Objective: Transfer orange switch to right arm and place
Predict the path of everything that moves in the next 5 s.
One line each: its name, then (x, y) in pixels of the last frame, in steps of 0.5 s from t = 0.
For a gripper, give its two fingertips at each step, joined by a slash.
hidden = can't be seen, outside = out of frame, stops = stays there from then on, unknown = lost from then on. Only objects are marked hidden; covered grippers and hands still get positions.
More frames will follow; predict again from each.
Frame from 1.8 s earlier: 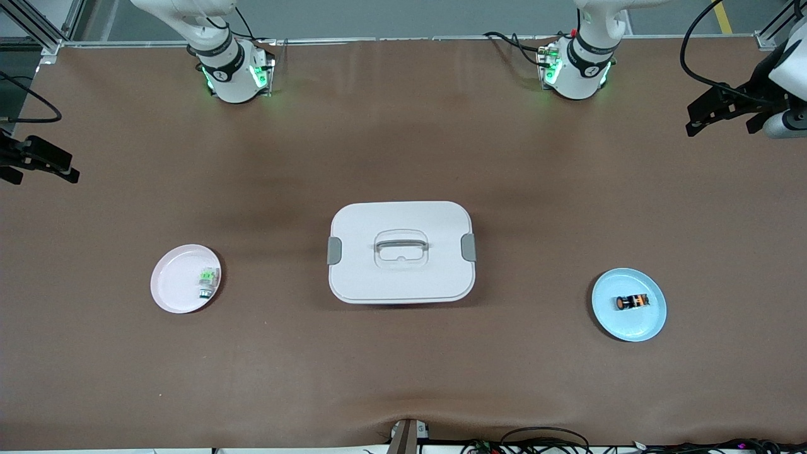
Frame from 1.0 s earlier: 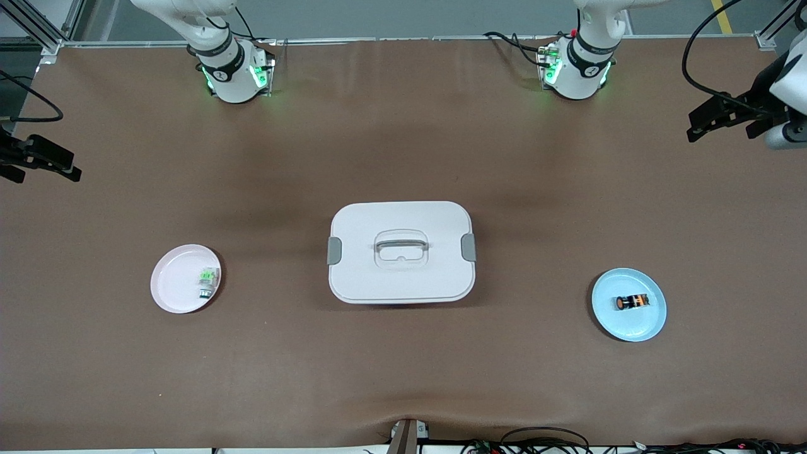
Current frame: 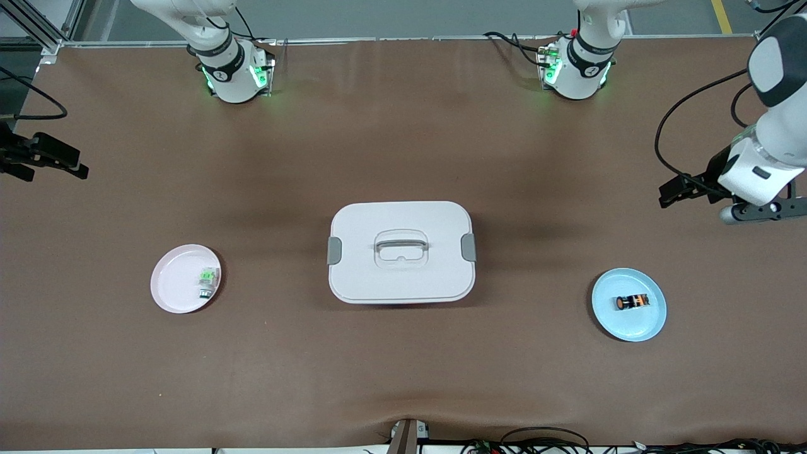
robot's left gripper: (662, 205)/(706, 201) (653, 236)/(696, 233) (632, 266)/(671, 263) (628, 283)/(666, 282) (631, 292)/(665, 292) (631, 297)/(666, 297) (623, 299)/(657, 299) (619, 300)/(653, 299) (617, 303)/(650, 302) stops

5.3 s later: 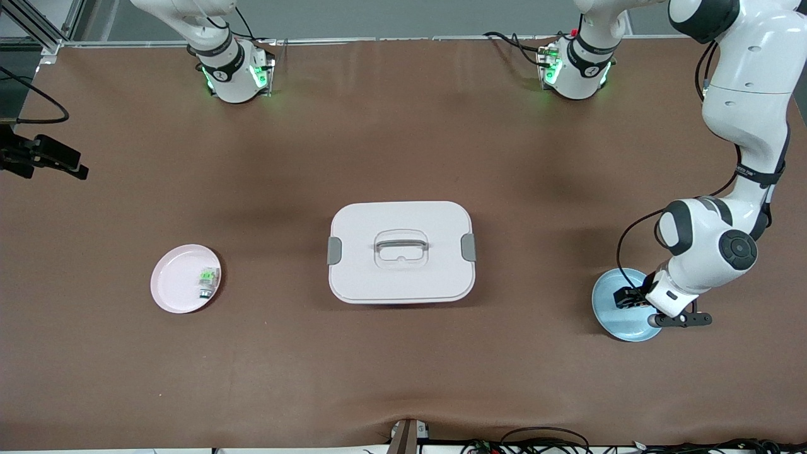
orange and black switch: (632, 301) (632, 301) (627, 294) hidden hidden hidden hidden (422, 208) (383, 182) (366, 168) (359, 161)
robot's left gripper: (618, 304)/(644, 304) (619, 306)/(644, 305) (615, 298)/(641, 298) (596, 283)/(622, 282) (568, 270)/(592, 266) (516, 258)/(539, 248) (470, 243)/(491, 226) (411, 226)/(429, 204) (374, 203)/(388, 177) (353, 182)/(367, 155) (344, 172)/(358, 145)
robot's right gripper: (34, 173)/(84, 174) (33, 174)/(84, 175) (29, 174)/(80, 175) (21, 173)/(73, 174) (22, 172)/(74, 174) (13, 171)/(67, 173) (14, 170)/(67, 173) (60, 172)/(102, 174) (140, 180)/(166, 184) (233, 153)/(257, 152) (304, 141)/(325, 144)

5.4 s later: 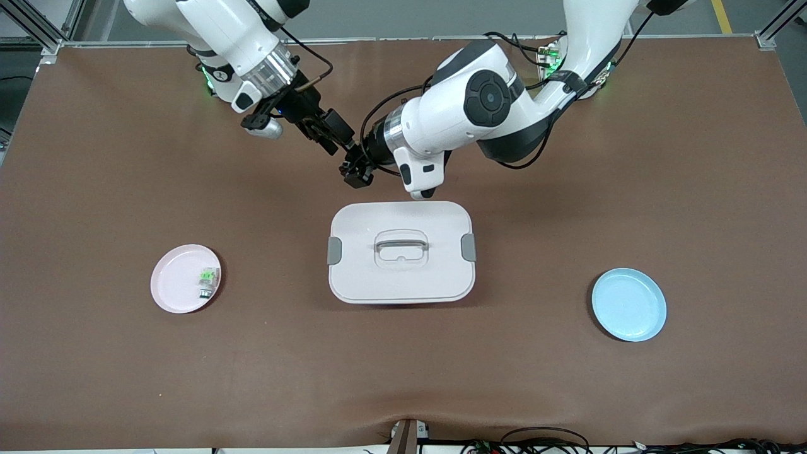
orange and black switch: (352, 154) (352, 153) (353, 153) (354, 155) (354, 161) (354, 173) (338, 180) (264, 206) (188, 225) (172, 247) (168, 259)
robot's left gripper: (345, 173)/(359, 146) (344, 174)/(359, 147) (344, 174)/(359, 147) (346, 177)/(360, 150) (345, 182)/(362, 147) (351, 188)/(368, 151) (403, 231)/(414, 189) (455, 253)/(470, 214) (492, 256)/(519, 227) (549, 252)/(584, 231) (583, 237)/(627, 223)
robot's right gripper: (335, 152)/(357, 156) (343, 148)/(367, 150) (349, 150)/(369, 151) (358, 156)/(370, 156) (360, 157)/(372, 157) (360, 161)/(372, 161) (337, 171)/(352, 165) (251, 207)/(265, 196) (169, 234)/(178, 220) (157, 257)/(164, 242) (153, 268)/(160, 254)

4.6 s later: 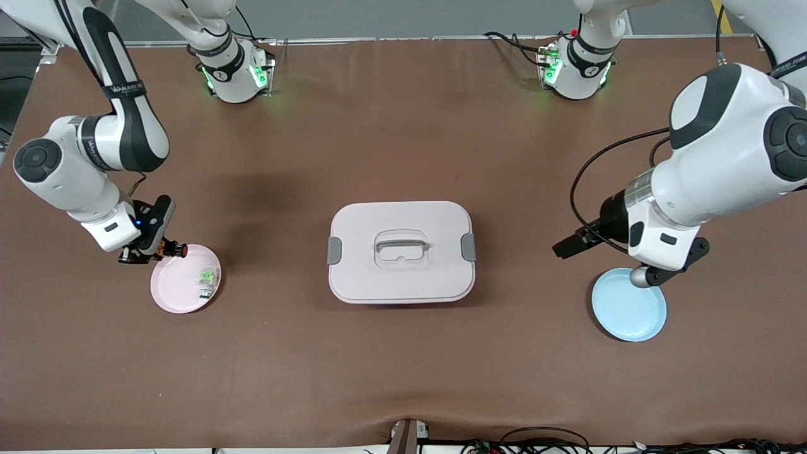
orange and black switch: (171, 250) (168, 261) (176, 265) (184, 270) stops
robot's left gripper: (557, 251)/(593, 231) (585, 234)/(630, 222) (627, 223)/(676, 215) (646, 207)/(697, 197) (647, 202)/(699, 191) (650, 195)/(703, 184) (656, 185)/(712, 173) (673, 165)/(730, 156) (677, 140)/(734, 137) (680, 132)/(737, 131) (684, 135)/(740, 133)
robot's right gripper: (157, 259)/(163, 244) (155, 269)/(161, 255) (171, 277)/(177, 264) (173, 278)/(179, 264) (175, 278)/(181, 265) (167, 285)/(180, 254) (130, 272)/(146, 237) (108, 276)/(131, 241) (70, 269)/(110, 247) (33, 251)/(79, 233) outside/(44, 224)

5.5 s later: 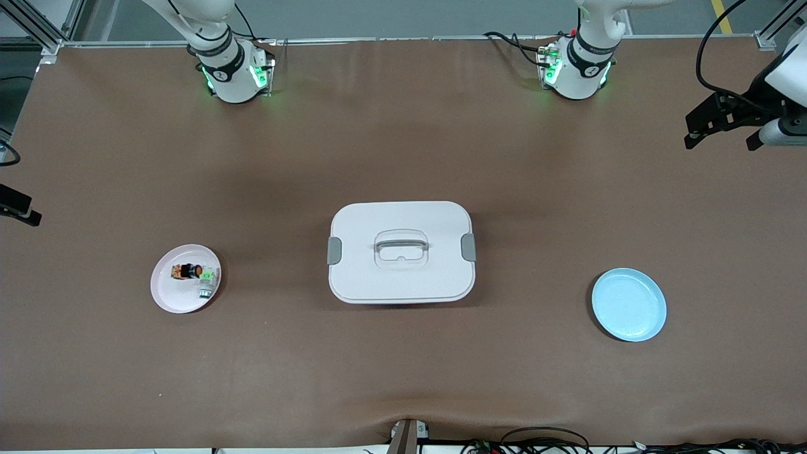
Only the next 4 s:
robot's right gripper: outside/(37, 221) outside/(41, 210) outside/(40, 199) (1, 193)/(53, 197) outside/(50, 179) (9, 166)/(60, 170) (16, 161)/(67, 164) (31, 159)/(82, 160) (34, 160)/(86, 161)

